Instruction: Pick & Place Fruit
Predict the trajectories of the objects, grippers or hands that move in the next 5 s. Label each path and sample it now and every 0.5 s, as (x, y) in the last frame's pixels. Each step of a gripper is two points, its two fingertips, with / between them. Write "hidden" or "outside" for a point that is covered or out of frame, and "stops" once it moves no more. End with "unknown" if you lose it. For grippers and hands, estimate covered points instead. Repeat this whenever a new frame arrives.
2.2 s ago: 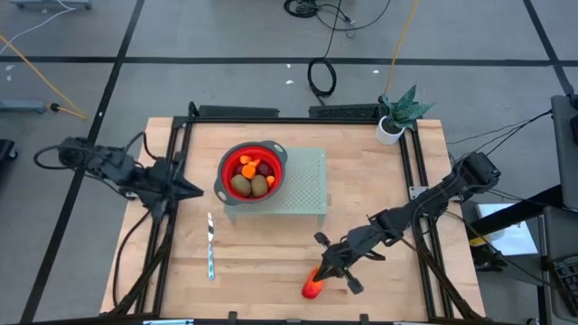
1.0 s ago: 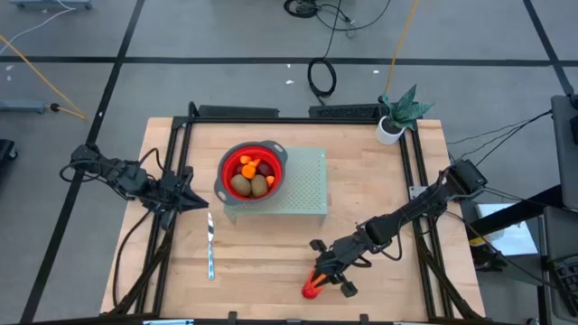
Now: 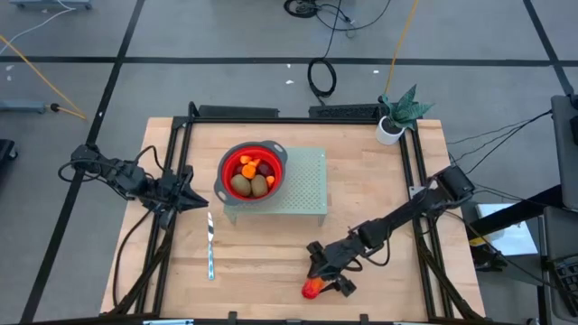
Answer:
red-orange mango: (313, 283) (312, 282) (312, 283) (305, 278) (297, 246) (291, 226) (290, 208) (293, 186) (297, 180) stops
robot's left gripper: (209, 205)/(209, 206) (210, 204)/(209, 205) (210, 204)/(209, 205) (209, 203)/(209, 204) (208, 200)/(207, 201) (220, 197)/(216, 203) (243, 186)/(239, 205) (273, 180)/(277, 203) (282, 171)/(289, 192) (284, 167)/(292, 188) (295, 165)/(302, 184)
robot's right gripper: (319, 292)/(308, 277) (320, 288)/(309, 272) (318, 287)/(309, 275) (308, 288)/(301, 274) (295, 259)/(292, 243) (288, 236)/(286, 219) (284, 219)/(285, 201) (287, 191)/(294, 175) (291, 187)/(299, 172) stops

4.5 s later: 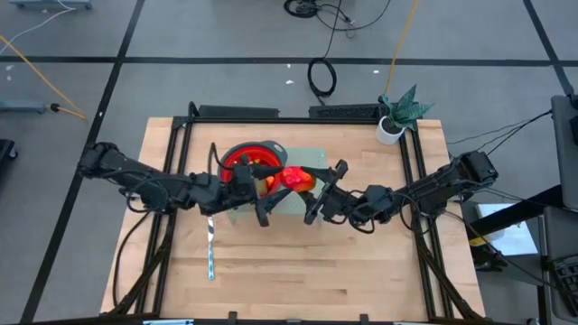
red-orange mango: (297, 179) (297, 179) (296, 180) (281, 170) (266, 161) (259, 160) (260, 168) (257, 170) (256, 169) (261, 170) (262, 169)
robot's left gripper: (284, 167)/(292, 188) (295, 165)/(302, 184) (296, 169)/(300, 181) (279, 150)/(285, 163) (254, 134)/(263, 146) (259, 147)/(266, 155) (261, 155)/(267, 159) (257, 152)/(263, 154) (254, 155)/(261, 154) (258, 155)/(265, 155) (258, 153)/(268, 152)
robot's right gripper: (291, 183)/(300, 168) (291, 183)/(299, 168) (290, 186)/(300, 169) (290, 188)/(302, 167) (294, 201)/(305, 181) (299, 209)/(303, 201) (313, 219)/(313, 219) (324, 223)/(324, 223) stops

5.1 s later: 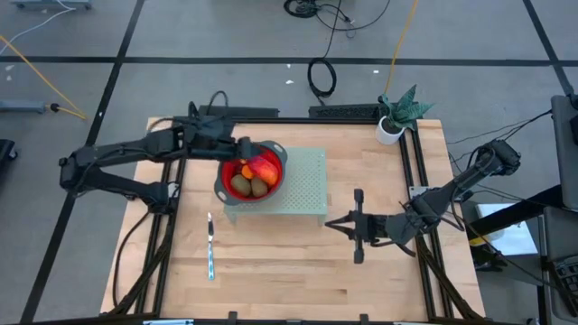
robot's left gripper: (256, 152)/(266, 151) (243, 140)/(247, 142) (257, 166)/(262, 170) (256, 159)/(261, 162) (249, 151)/(253, 155) (232, 199)/(235, 204) (206, 230)/(212, 234) (199, 254)/(208, 257) (201, 261)/(211, 264) (199, 259)/(208, 260) (197, 262)/(213, 264)

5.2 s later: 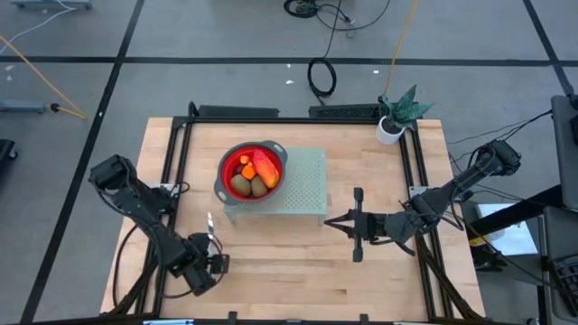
knife with light blue handle: (210, 246) (210, 246) (210, 246) (210, 246) (209, 251) (208, 260) (208, 268) (226, 275) (257, 266) (282, 243) (299, 216)
robot's left gripper: (200, 264)/(216, 266) (203, 268)/(214, 269) (205, 268)/(210, 269) (206, 270)/(207, 270) (203, 274)/(204, 274) (199, 286)/(200, 287) (190, 300)/(191, 301) (212, 301)/(213, 301) (248, 291)/(249, 292) (270, 276)/(271, 277) (291, 245)/(292, 246)
robot's right gripper: (325, 222)/(325, 222) (325, 222)/(325, 222) (325, 222)/(325, 222) (325, 222)/(325, 222) (325, 222)/(325, 222) (325, 222)/(325, 222) (324, 222)/(324, 222) (323, 221)/(323, 221) (323, 221)/(323, 221) (323, 232)/(323, 232) (323, 234)/(323, 233)

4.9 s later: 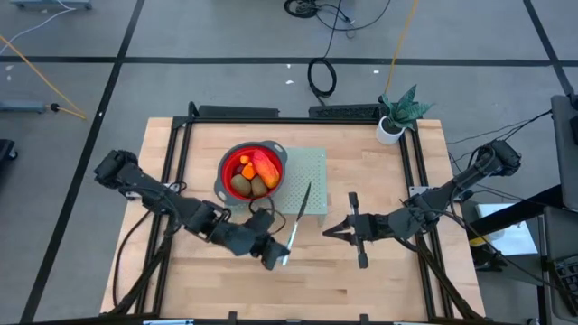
knife with light blue handle: (297, 223) (306, 188) (306, 174) (307, 167) (308, 165) (308, 163) (306, 164) (305, 164) (306, 164) (310, 164) (314, 169)
robot's left gripper: (288, 253)/(289, 254) (302, 217)/(303, 218) (303, 196)/(304, 197) (306, 188)/(307, 189) (307, 186)/(308, 187) (305, 183)/(306, 184) (306, 184)/(307, 185) (305, 184)/(309, 189) (304, 184)/(310, 192) (303, 185)/(308, 193) (296, 179)/(301, 187)
robot's right gripper: (323, 234)/(323, 234) (320, 221)/(320, 215) (312, 196)/(316, 183) (303, 185)/(308, 173) (303, 171)/(309, 161) (305, 167)/(306, 165) (304, 167)/(304, 167) (304, 168)/(304, 168) (304, 169)/(304, 168) (308, 168)/(309, 167) (312, 177)/(312, 177)

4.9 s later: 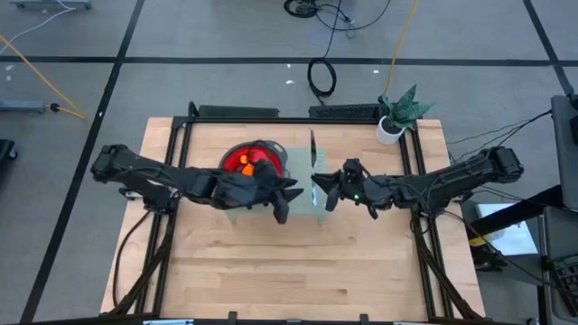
knife with light blue handle: (313, 168) (316, 173) (316, 177) (317, 180) (316, 181) (314, 182) (312, 183) stops
robot's left gripper: (299, 182)/(304, 190) (289, 177)/(293, 186) (289, 178)/(293, 188) (289, 177)/(293, 186) (289, 177)/(293, 186) (289, 178)/(293, 188) (288, 182)/(292, 192) (288, 181)/(292, 191) (289, 179)/(293, 189) (278, 177)/(282, 188) (250, 176)/(253, 186)
robot's right gripper: (312, 175)/(312, 175) (313, 178)/(313, 178) (314, 182)/(314, 182) (315, 183)/(316, 183) (316, 185)/(317, 186) (316, 186)/(318, 186) (316, 187)/(317, 188) (313, 187)/(313, 187) (319, 175)/(319, 175) stops

